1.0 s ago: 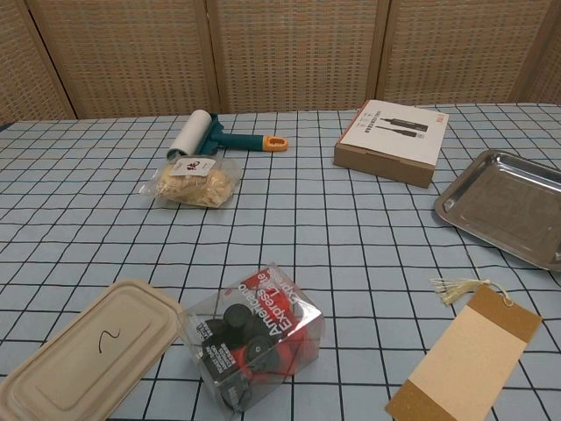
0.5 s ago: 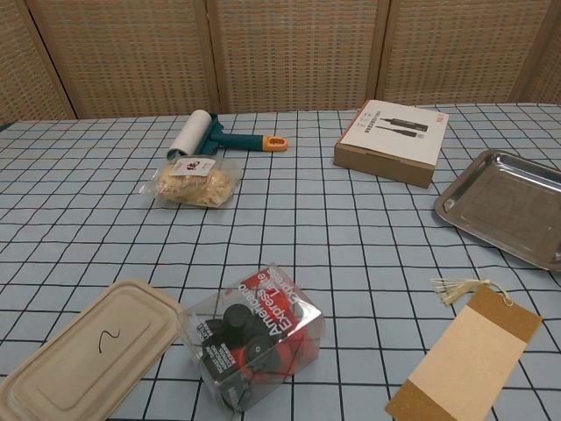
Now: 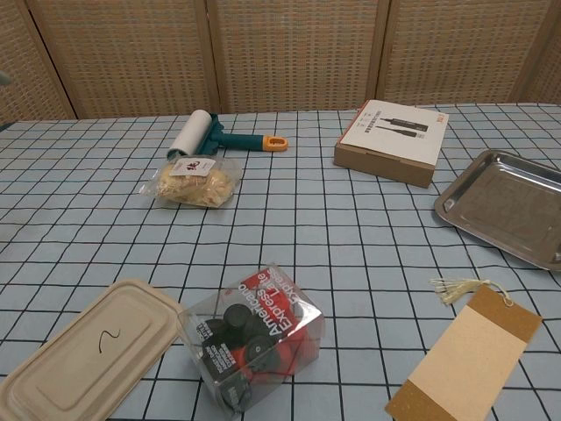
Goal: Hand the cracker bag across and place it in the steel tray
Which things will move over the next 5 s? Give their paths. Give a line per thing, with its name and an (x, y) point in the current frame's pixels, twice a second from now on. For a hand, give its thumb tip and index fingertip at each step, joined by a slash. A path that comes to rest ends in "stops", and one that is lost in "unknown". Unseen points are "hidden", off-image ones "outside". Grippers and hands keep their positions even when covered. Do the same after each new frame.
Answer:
clear bag of crackers: (194, 182) (194, 182) (194, 182) (194, 184) (231, 166) (291, 184) (317, 203) stops
left robot hand: (0, 162)/(10, 82) (114, 181)/(164, 109) (150, 201)/(190, 138) (176, 204)/(207, 152) (220, 183)/(242, 135) (279, 189)/(307, 124) (271, 181)/(306, 99) (100, 155)/(127, 63) outside outside outside
right robot hand: outside outside outside outside outside outside outside outside outside (440, 189)/(410, 75) (331, 217)/(315, 129)

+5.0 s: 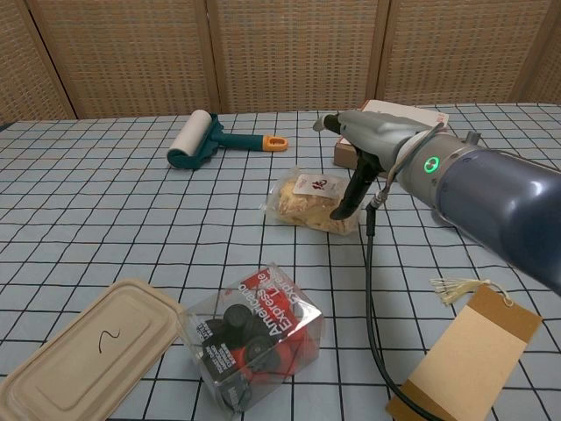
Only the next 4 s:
clear bag of crackers: (316, 203) (316, 203) (314, 204) (324, 174) (452, 88) (536, 140) (532, 184) (534, 194) (532, 193)
right robot hand: (331, 217)/(315, 129) (328, 242)/(313, 162) (330, 234)/(324, 174) (343, 199)/(336, 143) (470, 113)/(470, 53) outside (557, 183)/(551, 138) outside outside

